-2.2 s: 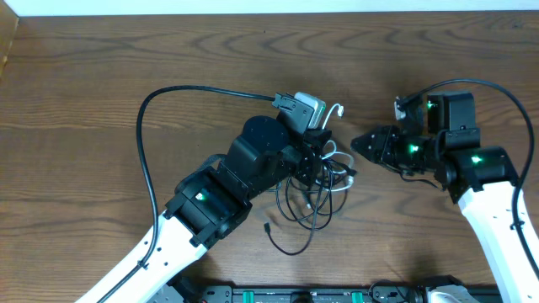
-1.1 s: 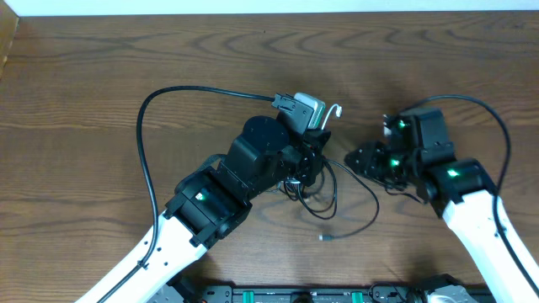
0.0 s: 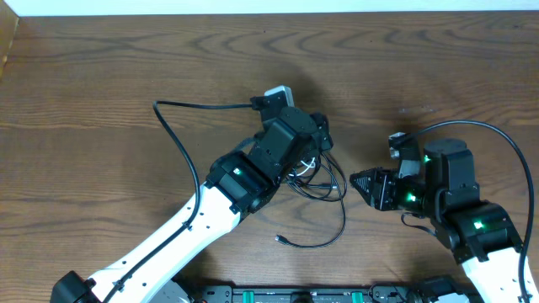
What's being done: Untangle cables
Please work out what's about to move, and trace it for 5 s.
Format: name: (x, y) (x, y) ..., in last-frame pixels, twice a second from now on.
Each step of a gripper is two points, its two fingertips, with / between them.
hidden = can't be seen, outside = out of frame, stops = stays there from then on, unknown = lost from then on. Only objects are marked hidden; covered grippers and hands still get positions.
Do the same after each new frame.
black cable: (318, 179) (313, 178) (313, 178) (313, 178) (314, 178) (317, 178) (321, 179) (317, 175) (316, 159) (323, 155) (326, 155)
white cable: (301, 151) (296, 142) (291, 139) (294, 139) (301, 137) (310, 136) (320, 137) (308, 134) (296, 125) (305, 121) (314, 119)
left gripper: (318, 137)/(313, 143) (296, 127)/(308, 138) (214, 132)/(230, 142) (204, 140)/(220, 148) (204, 141)/(220, 149) (204, 141)/(220, 149) (204, 141)/(220, 149) (205, 141)/(221, 149) (216, 140)/(228, 152) (260, 128)/(266, 151) (315, 134)/(318, 151)
right gripper: (349, 177)/(350, 181) (323, 194)/(325, 198) (279, 183)/(280, 188) (267, 166)/(271, 173) (265, 155)/(269, 167) (275, 155)/(280, 171) (284, 157)/(289, 171) (284, 152)/(287, 160) (301, 117)/(302, 123) (311, 97)/(312, 101) (317, 92)/(318, 96)

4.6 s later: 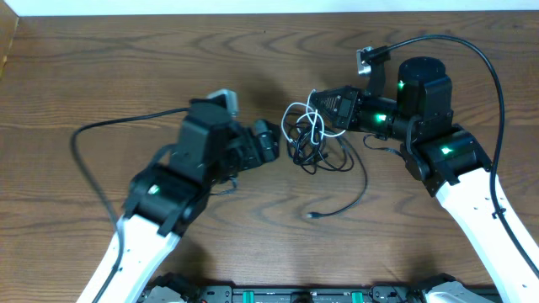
black cable: (325, 157) (327, 155) (347, 152) (367, 148) (375, 146) (360, 149) (334, 163) (340, 157) stops
white cable: (308, 122) (315, 118) (345, 117) (375, 115) (389, 114) (377, 113) (358, 112) (365, 84) (408, 96) (382, 134) (370, 152)
left gripper: (272, 124)/(277, 150) (326, 136)/(328, 151) (333, 139)/(334, 151) (340, 142)/(340, 150) (342, 133)/(342, 138) (343, 113)/(343, 121) (355, 130)/(355, 147) (344, 148)/(344, 155) (335, 153)/(335, 159) (316, 154)/(316, 161) (305, 154)/(305, 162)
right gripper: (311, 97)/(312, 101) (318, 91)/(319, 95) (363, 70)/(362, 74) (408, 49)/(405, 54) (422, 42)/(419, 47) (393, 55)/(390, 60) (383, 62)/(379, 68) (420, 44)/(415, 51) (504, 19)/(497, 24) outside (430, 111)/(432, 120)

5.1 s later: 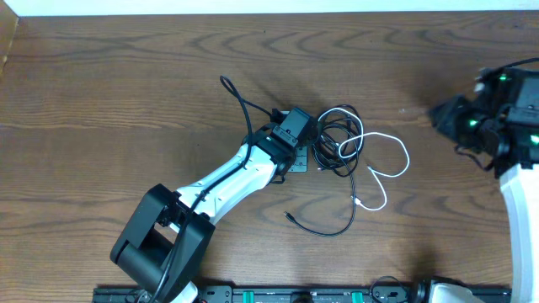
black cable: (338, 154) (338, 154) (338, 154) (338, 154) (338, 154) (337, 155) (406, 152) (486, 172) (503, 177) stops
white cable: (370, 153) (370, 153) (369, 152) (368, 150) (365, 147) (364, 146) (461, 111) (512, 170) (516, 187) stops
right gripper: (430, 111)/(432, 120) (372, 130)/(374, 136) (361, 126)/(365, 137) (366, 128)/(369, 135) (362, 126)/(365, 133) (360, 120)/(362, 127) outside outside (504, 87)/(508, 98) (498, 109)/(506, 120) (490, 136)/(503, 148)

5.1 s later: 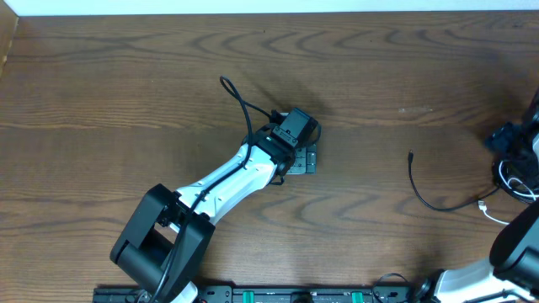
black cable: (503, 177) (478, 160) (449, 141) (443, 137) (443, 137) (443, 137) (416, 130) (389, 122) (353, 142) (350, 152) (349, 151)
white cable: (515, 187) (484, 170) (446, 150) (434, 147) (430, 149) (425, 151) (408, 152) (390, 152) (371, 164) (366, 172) (364, 168)
left gripper: (313, 154)/(313, 162) (313, 154)/(313, 162) (313, 154)/(313, 162) (313, 154)/(313, 162) (313, 154)/(313, 162) (313, 154)/(313, 162) (310, 154)/(310, 166) (307, 154)/(307, 170) (280, 136)/(282, 159) (298, 129)/(299, 154) (323, 131)/(322, 154)
right gripper: (488, 141)/(503, 153) (457, 132)/(468, 143) (426, 118)/(431, 126) (433, 115)/(439, 125) (448, 115)/(458, 127) (464, 114)/(477, 129) (418, 113)/(426, 124) (372, 111)/(376, 119) (354, 127)/(356, 134) (361, 118)/(362, 140) (378, 111)/(375, 135)

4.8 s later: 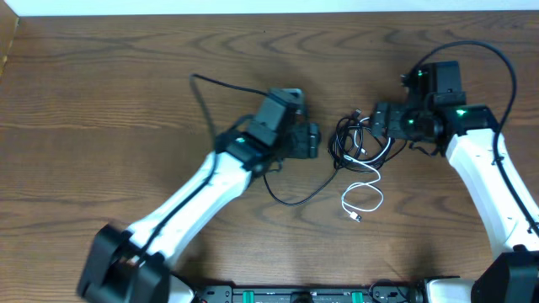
black cable: (349, 151) (347, 151) (336, 152) (296, 155) (299, 161) (303, 167) (303, 167) (303, 167) (303, 167) (303, 167) (295, 171)
white cable: (365, 168) (364, 167) (357, 165) (332, 157) (332, 161) (335, 168) (335, 171) (333, 172) (333, 173) (333, 167) (423, 97)
left gripper: (318, 129)/(318, 153) (330, 134)/(328, 155) (331, 139)/(330, 155) (301, 141)/(300, 148) (301, 144)/(300, 151) (303, 148)/(302, 156) (303, 149)/(302, 157) (303, 149)/(302, 157) (303, 149)/(302, 157) (303, 149)/(302, 157) (293, 151)/(292, 159)
right gripper: (374, 109)/(371, 132) (384, 115)/(381, 139) (386, 122)/(383, 145) (356, 134)/(355, 151) (335, 163)/(338, 168) (329, 171)/(333, 176) (328, 169)/(332, 179) (327, 168)/(330, 178) (329, 168)/(331, 174) (346, 152)/(349, 158) (491, 72)/(487, 77)

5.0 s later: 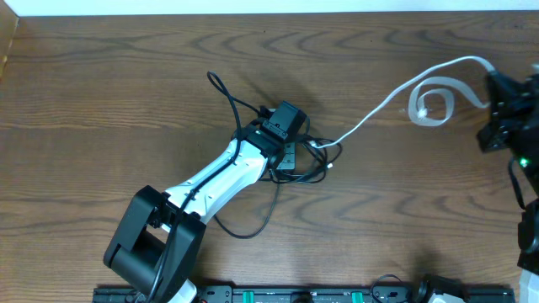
black cable: (295, 171) (290, 171) (290, 171) (288, 173) (288, 173) (289, 172) (289, 171) (292, 168) (305, 159) (314, 155) (312, 158)
white cable: (423, 97) (491, 88) (491, 77) hidden (522, 64) (530, 54) (529, 46) (524, 46) stops
left gripper: (293, 151)/(292, 159) (288, 152)/(287, 160) (288, 152)/(287, 160) (286, 154)/(286, 162) (286, 154)/(286, 162) (286, 154)/(286, 161) (286, 153)/(286, 161) (289, 150)/(289, 158) (297, 141)/(297, 152) (300, 133)/(300, 151) (297, 133)/(297, 156)
right gripper: (491, 72)/(487, 77) (537, 39)/(534, 45) (537, 59)/(535, 69) outside outside outside (537, 32)/(536, 43) outside outside outside (526, 49)/(519, 58)

